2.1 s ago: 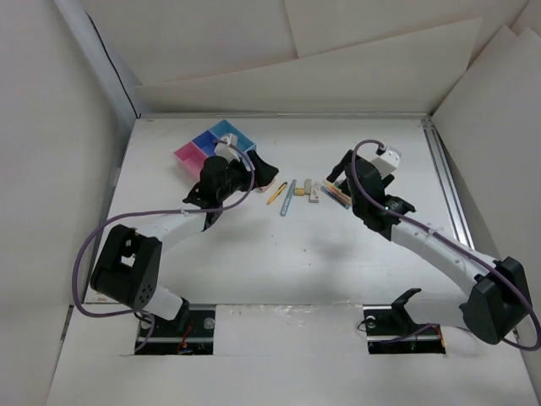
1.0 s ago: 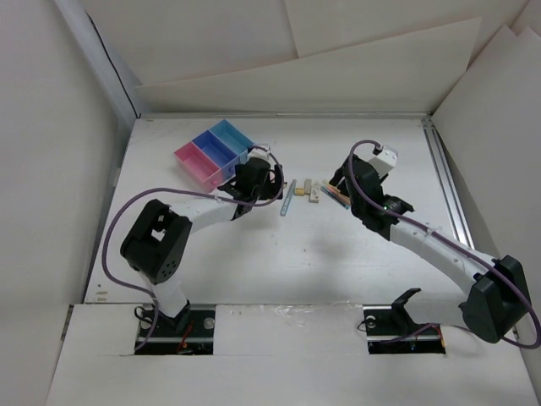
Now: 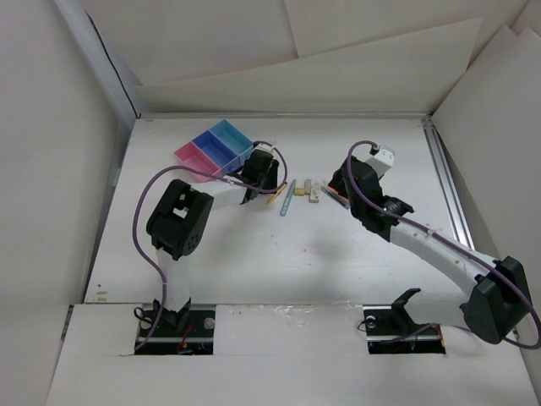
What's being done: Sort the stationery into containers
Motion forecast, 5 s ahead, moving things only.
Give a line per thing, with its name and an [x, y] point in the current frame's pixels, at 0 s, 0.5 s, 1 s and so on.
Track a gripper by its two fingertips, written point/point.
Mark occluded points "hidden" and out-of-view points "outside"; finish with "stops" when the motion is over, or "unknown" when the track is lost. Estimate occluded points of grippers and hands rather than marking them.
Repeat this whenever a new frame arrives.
small pink stapler: hidden hidden [248, 131] hidden hidden [197, 167] stops
white eraser: [314, 193] [314, 193] [314, 193] [314, 193] [314, 193] [314, 193] hidden hidden [299, 181] [285, 189] [281, 192]
robot's left gripper: [258, 184]/[272, 185] [259, 174]/[269, 175] [210, 146]/[218, 141] [203, 167]/[210, 161] [198, 167]/[213, 155] [244, 183]/[260, 178] [247, 186]/[263, 183] [249, 186]/[265, 184] [259, 192]/[273, 189] [272, 191]/[282, 188] [268, 190]/[278, 187]
robot's right gripper: [336, 172]/[351, 180] [336, 173]/[351, 180] [332, 174]/[347, 181] [330, 175]/[345, 181] [329, 178]/[336, 181] [319, 198]/[333, 203] [309, 198]/[325, 202] [314, 195]/[321, 196] [306, 182]/[313, 184] [279, 200]/[285, 199] [276, 200]/[283, 199]

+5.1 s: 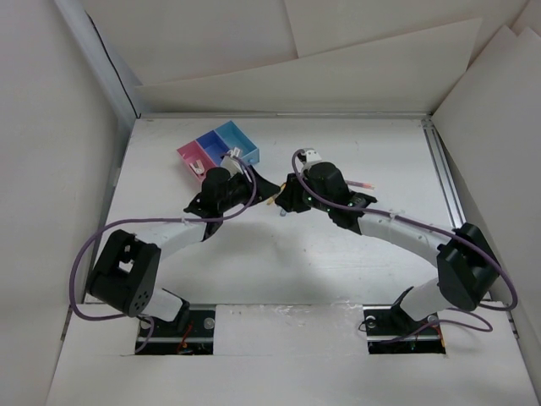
white eraser: [280, 192] [270, 189] hidden hidden [200, 167] hidden hidden hidden hidden [200, 167] [200, 167]
robot's left gripper: [272, 190]/[279, 187] [273, 186]/[276, 185] [204, 149]/[207, 145] [187, 157]/[191, 153] [188, 158]/[200, 147] [226, 178]/[239, 171] [240, 183]/[252, 179] [241, 182]/[253, 179] [247, 187]/[258, 184] [259, 193]/[267, 189] [262, 193]/[268, 189]
robot's right gripper: [276, 200]/[282, 199] [271, 200]/[285, 197] [286, 191]/[302, 189] [291, 191]/[308, 190] [299, 190]/[314, 192] [302, 185]/[315, 188] [303, 185]/[312, 187] [308, 185]/[310, 186] [297, 178]/[300, 178] [275, 198]/[278, 198] [267, 204]/[270, 203]

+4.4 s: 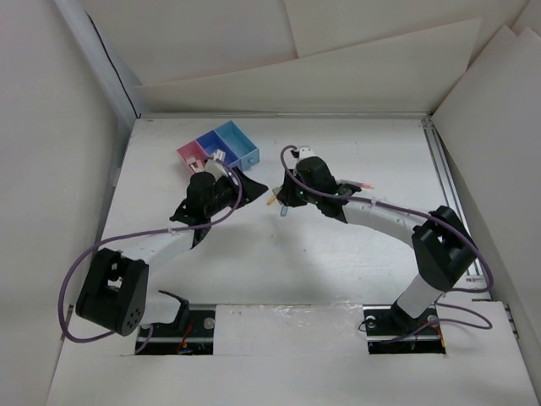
grey eraser: [278, 193] [273, 196] [268, 199] hidden [224, 154] [207, 160] [209, 170] hidden hidden hidden [209, 170]
robot's left gripper: [257, 190]/[266, 187] [261, 193]/[267, 189] [267, 193]/[269, 192] [260, 186]/[262, 184] [200, 137]/[203, 133] [194, 159]/[197, 156] [190, 164]/[198, 155] [222, 163]/[232, 157] [231, 180]/[241, 175] [230, 178]/[240, 174] [212, 171]/[221, 167]
robot's right gripper: [279, 196]/[282, 195] [268, 203]/[271, 202] [267, 202]/[270, 201] [264, 197]/[278, 193] [288, 189]/[302, 187] [300, 185]/[315, 186] [305, 192]/[314, 194] [298, 191]/[312, 194] [293, 188]/[306, 191] [298, 188]/[305, 190] [262, 171]/[269, 172]

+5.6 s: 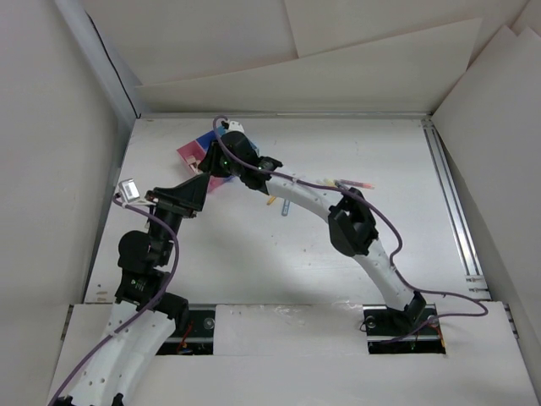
yellow utility knife: [277, 193] [277, 193] [277, 193] [277, 193] [277, 193] [277, 193] [276, 193] [273, 192] hidden hidden [219, 153]
robot's left gripper: [200, 174]/[207, 172] [200, 176]/[209, 173] [201, 176]/[210, 173] [210, 177]/[217, 175] [243, 199]/[257, 195] [256, 185]/[271, 187] [267, 189]/[280, 194] [270, 193]/[273, 194] [273, 161]/[276, 161] [219, 147]/[221, 145] [220, 149]/[222, 146]
robot's right gripper: [201, 165]/[208, 166] [200, 161]/[207, 161] [198, 161]/[209, 162] [222, 158]/[222, 158] [316, 157]/[316, 157] [333, 181]/[341, 184] [331, 190]/[339, 193] stops

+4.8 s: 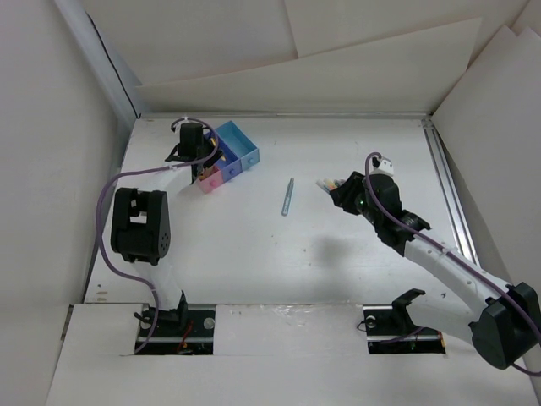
light blue utility knife: [288, 197] [288, 197] [288, 197] hidden hidden hidden hidden hidden hidden [219, 160] [219, 160]
robot's left gripper: [220, 154]/[222, 152] [218, 149]/[222, 145] [263, 163]/[276, 159] [280, 207]/[299, 209] [284, 203]/[294, 204] [284, 190]/[289, 190] [219, 143]/[222, 140] [222, 156]/[225, 153] [217, 158]/[228, 149] [282, 182]/[292, 180] [284, 198]/[293, 198]
robot's right gripper: [331, 191]/[339, 194] [331, 191]/[339, 194] [334, 192]/[342, 195] [342, 188]/[350, 191] [343, 189]/[350, 192] [343, 189]/[350, 193] [341, 190]/[349, 193] [339, 192]/[347, 196] [340, 194]/[347, 197] [345, 197]/[350, 200] [336, 194]/[342, 196]

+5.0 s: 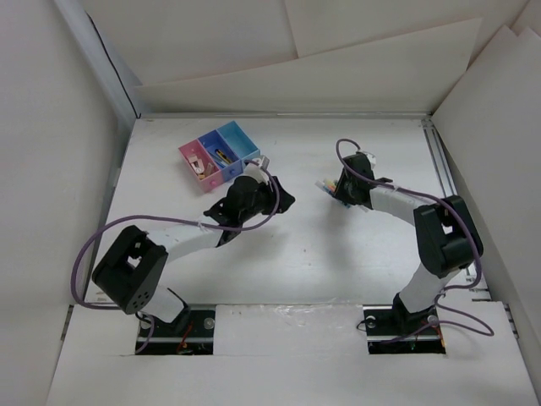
blue pen with clear cap: [333, 195] [333, 195] [333, 195] [331, 195] [321, 198] [309, 198] [300, 195] [290, 193] [280, 196] [272, 190] [241, 145]
robot's left gripper: [284, 198]/[293, 198] [286, 195]/[295, 196] [285, 193]/[295, 194] [284, 193]/[293, 194] [280, 191]/[289, 191] [267, 190]/[280, 188] [261, 190]/[273, 188] [268, 188]/[278, 185] [277, 194]/[282, 193] [276, 191]/[279, 190] [244, 130]/[246, 128]
robot's right gripper: [336, 194]/[342, 196] [336, 196]/[342, 198] [334, 194]/[342, 197] [332, 195]/[341, 198] [321, 203]/[324, 204] [310, 204]/[313, 205] [308, 207]/[308, 207] [291, 199]/[291, 199] [279, 205]/[279, 205] [275, 206]/[281, 206] [303, 194]/[312, 194]

